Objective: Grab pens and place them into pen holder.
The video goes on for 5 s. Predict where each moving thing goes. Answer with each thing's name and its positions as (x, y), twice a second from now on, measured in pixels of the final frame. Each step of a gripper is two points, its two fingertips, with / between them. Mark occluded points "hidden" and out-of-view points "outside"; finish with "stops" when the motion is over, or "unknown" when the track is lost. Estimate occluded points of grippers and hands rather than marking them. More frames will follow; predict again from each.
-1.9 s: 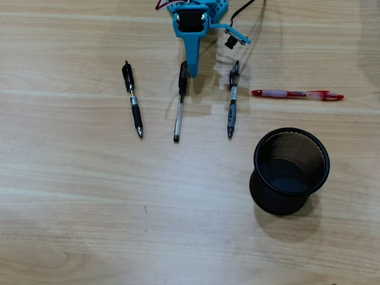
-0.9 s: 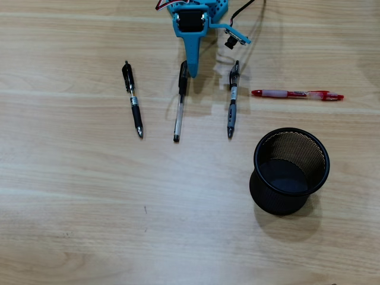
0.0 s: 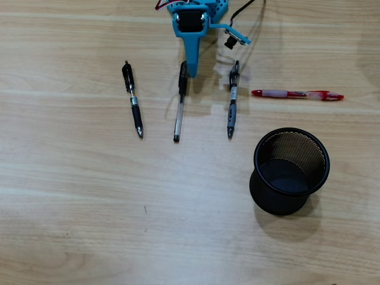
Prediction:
black retractable pen: (134, 99) (134, 99) (134, 99) (134, 99) (134, 99) (134, 99) (134, 99) (134, 99) hidden (140, 71) (168, 67)
blue gripper: (193, 77)/(193, 74) (189, 71)/(190, 71) (178, 49)/(181, 49) (163, 22)/(169, 23) (130, 57)/(156, 53) (110, 89)/(146, 83) (114, 108)/(144, 100) (127, 106)/(144, 101) (135, 97)/(143, 95) (134, 77)/(144, 76) (160, 74)/(175, 72)

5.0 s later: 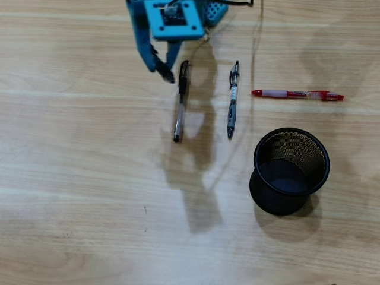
black retractable pen: (160, 64) (273, 105) (286, 146) (291, 164) (286, 147) (284, 147) stops
clear pen with black cap: (181, 101) (181, 101) (181, 101) (181, 101) (181, 101) (181, 101) (181, 101) (185, 101) (188, 100) (192, 100) (182, 87)
blue gripper: (153, 71)/(167, 70) (266, 111)/(284, 106) (275, 136)/(308, 125) (271, 136)/(304, 125) (250, 97)/(257, 97) (188, 49)/(194, 49) (188, 86)/(195, 87) (188, 88)/(195, 89) (187, 91)/(195, 91) (187, 93)/(195, 93) (178, 85)/(187, 86)

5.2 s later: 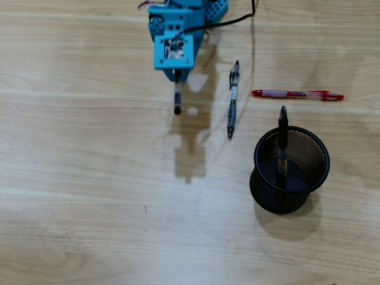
clear pen with black cap: (178, 81) hidden hidden hidden (346, 79) (313, 137) (289, 155) stops
blue gripper: (173, 81)/(183, 82) outside outside outside (336, 97)/(349, 91) (305, 144)/(322, 138) (289, 136)/(314, 127) (279, 84)/(285, 83) (239, 55)/(245, 55) (229, 90)/(238, 89) (211, 87)/(243, 83)

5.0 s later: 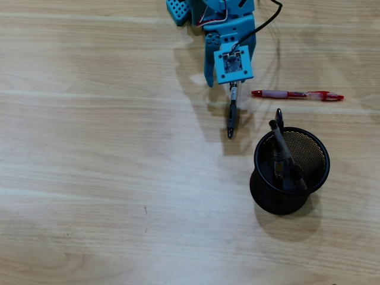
clear pen with black cap: (289, 155) (289, 155) (289, 155) (289, 155) (289, 155) (289, 155) (289, 155) (289, 155) (289, 155) (286, 159) (274, 173)
pen with grey grip: (233, 99) (233, 99) (233, 99) (237, 100) (215, 80) (215, 61) (238, 20) (297, 82) (324, 140) (314, 162) (287, 178)
blue gripper: (211, 87)/(243, 83) (213, 95)/(243, 91) (215, 101)/(242, 95) (230, 98)/(241, 97) (212, 79)/(220, 80) (210, 63)/(222, 63) (232, 18)/(249, 14) (287, 90)/(304, 85) (316, 144)/(332, 135) (319, 151)/(338, 143) (317, 139)/(334, 132)

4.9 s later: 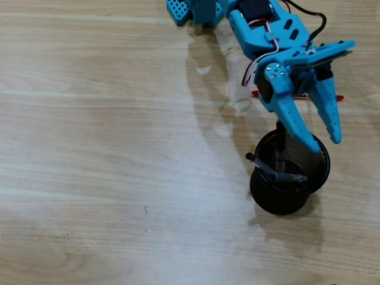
red pen: (297, 95) (297, 95) (297, 95) (297, 95) (297, 95) (297, 95) (299, 88) (302, 74) (298, 48) hidden (357, 26)
blue gripper: (318, 151)/(337, 143) (315, 89)/(320, 87) (296, 78)/(298, 73) (287, 79)/(289, 69) (274, 94)/(281, 72) (265, 107)/(275, 78) (270, 93)/(274, 78) (270, 76)/(273, 66) (261, 50)/(266, 41) outside (338, 59)/(352, 54)

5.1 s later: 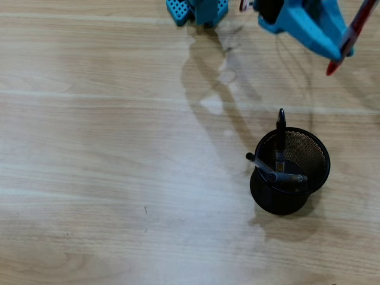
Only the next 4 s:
red pen: (357, 26) (348, 62) (338, 98) (299, 139) (294, 168) stops
blue gripper: (338, 59)/(352, 54) (326, 100)/(339, 95) (313, 141)/(325, 136) (305, 145)/(328, 136) (298, 120)/(312, 114) (251, 84)/(254, 82) (206, 80)/(208, 78) (206, 78)/(207, 76) (206, 76)/(206, 73)

